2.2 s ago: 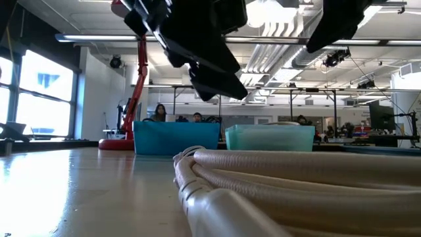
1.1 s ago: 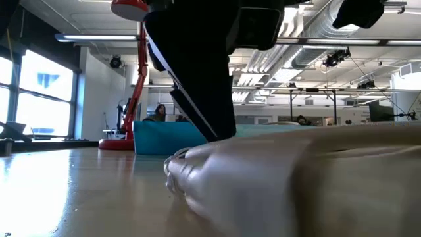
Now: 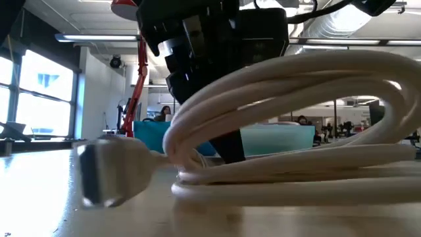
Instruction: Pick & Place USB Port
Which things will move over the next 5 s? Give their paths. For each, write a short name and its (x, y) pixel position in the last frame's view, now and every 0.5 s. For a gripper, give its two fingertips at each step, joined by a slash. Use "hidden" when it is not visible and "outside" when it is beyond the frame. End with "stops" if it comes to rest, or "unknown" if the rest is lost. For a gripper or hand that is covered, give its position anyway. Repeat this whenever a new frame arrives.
coiled white cable: (283, 135) (255, 147) (227, 159) (227, 166) (227, 167) (228, 166) (234, 161) (236, 160) (234, 161) (229, 164) (241, 167)
robot's left gripper: (217, 200)/(217, 201) (215, 194)/(215, 194) (218, 153)/(218, 153) (219, 152)/(219, 152) (221, 103)/(215, 102) (204, 133)/(189, 139) (202, 149)/(188, 156) (203, 151)/(185, 157) (213, 144)/(180, 153) (212, 146)/(172, 153) (203, 157)/(155, 161)

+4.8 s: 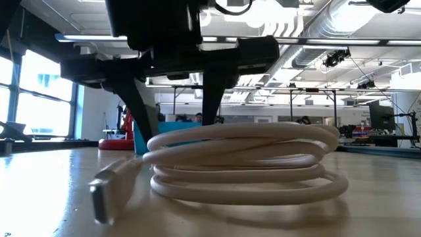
coiled white cable: (237, 165) (247, 171) (289, 157) hidden hidden hidden hidden hidden hidden hidden hidden
robot's left gripper: (201, 154)/(157, 158) (182, 197)/(143, 201) (217, 172)/(208, 176) (234, 54)/(229, 58) outside outside outside outside outside outside outside

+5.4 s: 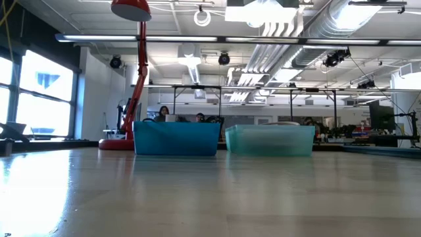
coiled white cable: hidden hidden (243, 17) (255, 46) (262, 67) (267, 93) (269, 112) (267, 119) (264, 123) stops
robot's right gripper: outside outside outside (266, 25)/(266, 24) (276, 65)/(276, 65) (280, 83)/(280, 83) (282, 108)/(282, 108) (281, 110)/(283, 110) (279, 104)/(287, 103) (281, 60)/(285, 63) (303, 52)/(302, 55)

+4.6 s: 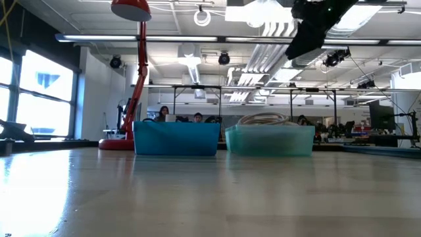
robot's left gripper: outside outside outside outside outside (93, 15)/(93, 15) (90, 42)/(90, 42) (90, 61)/(90, 61) (100, 66)/(100, 66) (116, 77)/(116, 77) (116, 76)/(116, 76)
robot's right gripper: (285, 55)/(288, 59) (303, 52)/(303, 54) (311, 53)/(311, 53) outside outside (326, 37)/(326, 37) (331, 55)/(331, 55) (334, 59)/(334, 59) (326, 67)/(326, 67) (322, 68)/(322, 68) (320, 70)/(320, 70)

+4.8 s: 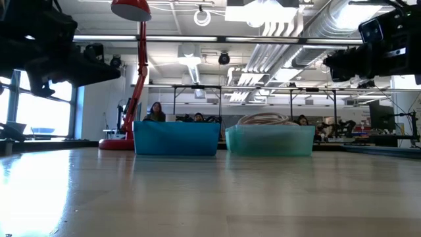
robot's left gripper: (117, 77)/(117, 77) (116, 76)/(116, 76) (116, 76)/(116, 76) (115, 75)/(115, 75) (117, 73)/(117, 73) (117, 73)/(117, 73) (116, 73)/(116, 73) (119, 75)/(119, 75) (117, 53)/(117, 53) (115, 50)/(115, 50) (115, 48)/(115, 48)
robot's right gripper: (324, 61)/(324, 61) (318, 74)/(318, 74) (321, 77)/(321, 77) (330, 75)/(330, 75) (341, 64)/(341, 64) (340, 48)/(340, 48) (330, 56)/(330, 56) (326, 61)/(326, 61) stops

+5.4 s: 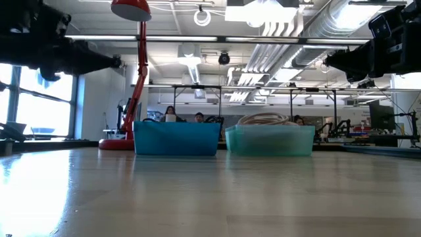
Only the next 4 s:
robot's left gripper: (115, 64)/(115, 64) (99, 66)/(99, 66) (91, 51)/(91, 51) (87, 45)/(87, 45) (93, 36)/(93, 36) (97, 50)/(97, 50) stops

